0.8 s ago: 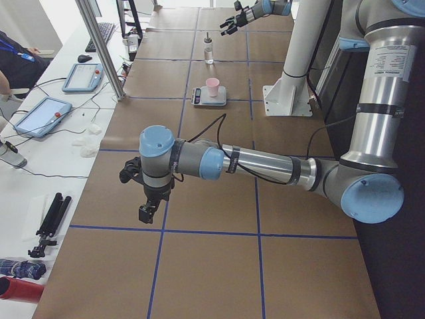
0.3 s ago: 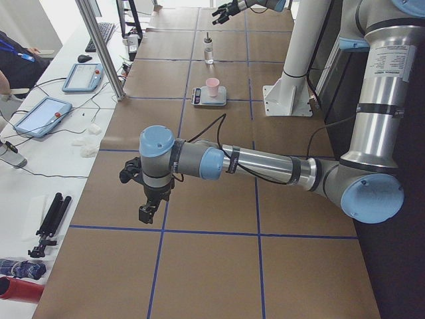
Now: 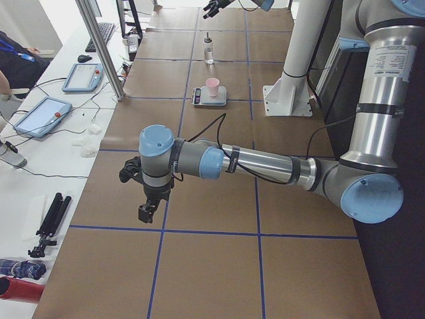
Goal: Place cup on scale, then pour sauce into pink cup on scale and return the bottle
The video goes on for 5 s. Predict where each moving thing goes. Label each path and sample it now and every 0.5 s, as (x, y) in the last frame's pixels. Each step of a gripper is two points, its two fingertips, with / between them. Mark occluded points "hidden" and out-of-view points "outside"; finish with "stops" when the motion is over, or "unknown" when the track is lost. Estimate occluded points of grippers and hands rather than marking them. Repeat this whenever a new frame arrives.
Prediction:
robot's left gripper: (150, 221)/(166, 201) (149, 219)/(164, 199) (149, 219)/(164, 199) (157, 227)/(171, 206) (179, 248)/(191, 225) (190, 255)/(201, 231) (188, 250)/(199, 226) (182, 250)/(192, 225) (180, 250)/(188, 225) stops
robot's right gripper: (204, 20)/(205, 12) (190, 12)/(191, 6) (195, 7)/(195, 1) (206, 4)/outside (210, 6)/(208, 2) (213, 9)/(211, 4) (212, 8)/(211, 3) (212, 7)/(210, 2) (210, 6)/(210, 1) (206, 6)/(207, 1) (205, 6)/(206, 1)

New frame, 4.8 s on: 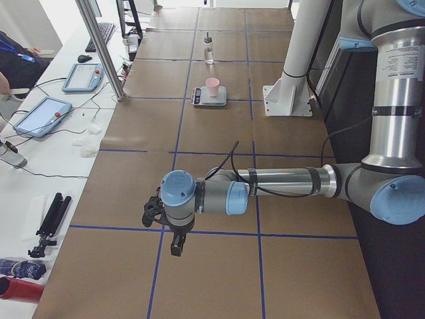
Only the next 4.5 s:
robot's left gripper: (180, 250)/(187, 224) (179, 251)/(186, 225) (179, 251)/(186, 225) (179, 250)/(185, 224) (177, 247)/(185, 222) (173, 243)/(180, 218) (168, 235)/(175, 210) (171, 230)/(177, 206) stops

